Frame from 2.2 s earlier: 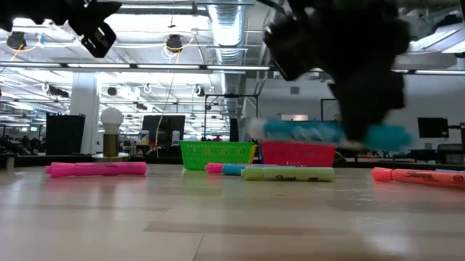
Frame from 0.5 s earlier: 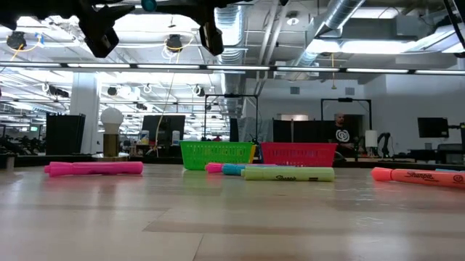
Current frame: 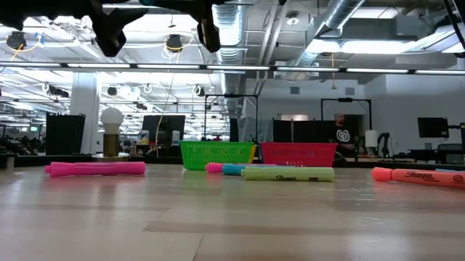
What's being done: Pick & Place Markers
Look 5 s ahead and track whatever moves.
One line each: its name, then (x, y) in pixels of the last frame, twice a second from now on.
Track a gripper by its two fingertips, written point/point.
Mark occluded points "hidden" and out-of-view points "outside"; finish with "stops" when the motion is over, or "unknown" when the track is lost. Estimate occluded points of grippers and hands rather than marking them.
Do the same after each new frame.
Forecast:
teal marker: (146, 1) (146, 1) (146, 1) (146, 1) (147, 5) (155, 12) (179, 26) (211, 55) (230, 80) (238, 102) (234, 117)
robot's left gripper: (149, 9)/outside (156, 4)/outside outside outside outside (160, 8)/outside (186, 24)/(185, 16) (217, 49)/(217, 44) (237, 81)/(239, 79) (244, 99)/(245, 98) (239, 113)/(240, 112)
robot's right gripper: outside outside outside outside/(145, 1) outside/(158, 15) (179, 13)/(186, 39) (207, 47)/(212, 65) (259, 19)/(259, 33) outside/(307, 7) outside/(336, 2) (356, 9)/(349, 24)

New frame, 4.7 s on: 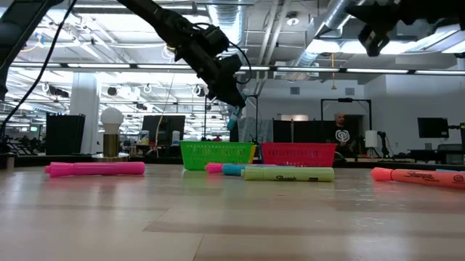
teal marker: (237, 111) (233, 120) (228, 130) (225, 134) (226, 135) (225, 143) (224, 151) hidden hidden hidden hidden
robot's left gripper: (243, 107)/(244, 105) (238, 114)/(240, 113) (236, 126)/(237, 125) (230, 133)/(231, 133) (231, 134)/(232, 134) (230, 143)/(230, 143) (231, 151)/(232, 151) (232, 145)/(235, 146) (217, 100)/(224, 95) (159, 129)/(168, 125) (164, 154)/(173, 150)
robot's right gripper: outside/(345, 10) (356, 34)/(350, 49) (354, 41)/(349, 55) stops

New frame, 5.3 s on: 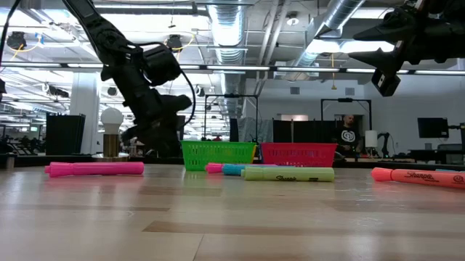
robot's left gripper: (169, 158)/(178, 153) (177, 151)/(185, 147) (181, 148)/(188, 143) (182, 146)/(190, 142) (176, 143)/(184, 140) (190, 152)/(198, 149) (190, 150)/(197, 148) (176, 119)/(184, 113) (138, 84)/(141, 67) (110, 133)/(116, 123) (104, 168)/(112, 164)

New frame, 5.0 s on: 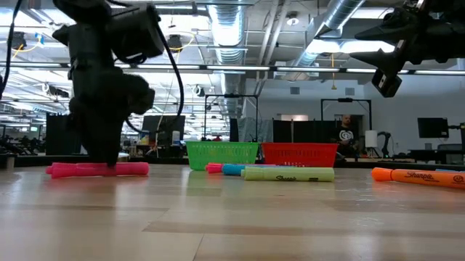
pink highlighter: (98, 170) (102, 169) (107, 144) (136, 92) (192, 69) (225, 97) (232, 130) (227, 143) (224, 145) (220, 161) (220, 161)
robot's left gripper: (104, 168)/(112, 164) (102, 184)/(109, 184) (108, 168)/(112, 167) (143, 96)/(146, 91) (199, 60)/(201, 57) (232, 98)/(234, 98) (237, 137)/(238, 136) (228, 145)/(230, 145) (225, 147)/(226, 147) (225, 147)/(227, 147) (229, 112)/(234, 109)

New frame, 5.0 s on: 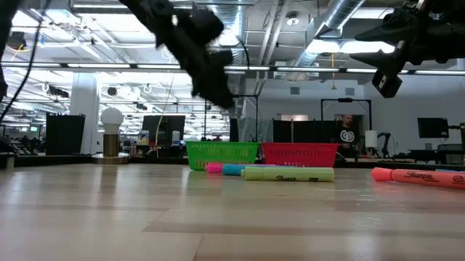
yellow-green highlighter: (288, 174) (288, 174) (288, 174) (288, 174) (288, 174) (288, 174) (288, 174) (288, 174) (291, 170) (290, 132) (247, 43)
robot's left gripper: (229, 112)/(234, 109) (209, 37)/(213, 28) (188, 25)/(189, 16) (150, 54)/(149, 45) (141, 66)/(139, 58) (140, 70)/(139, 62) stops
robot's right gripper: (354, 41)/(349, 55) (353, 32)/(348, 47) (352, 20)/(346, 35) (320, 21)/(317, 35) (307, 55)/(306, 68) (301, 88)/(302, 103) (313, 145)/(312, 152) (316, 181)/(316, 182) (325, 189)/(324, 188) (328, 145)/(326, 147) (264, 41)/(262, 47)

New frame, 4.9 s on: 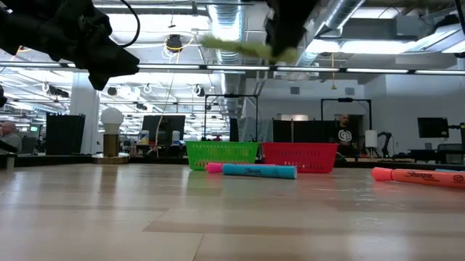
yellow-green highlighter: (250, 49) (235, 20) (220, 19) (212, 56) (213, 103) (218, 124) (220, 139) (218, 148) (218, 155) (218, 157) hidden
robot's right gripper: (277, 57)/(275, 63) (243, 4)/(241, 12) (230, 28)/(230, 33) (227, 64)/(227, 66) (226, 112)/(226, 113) (237, 141)/(237, 141) (235, 141)/(235, 141) (232, 150)/(232, 150) (235, 153)/(235, 152) (237, 152)/(237, 152) (248, 129)/(248, 130)

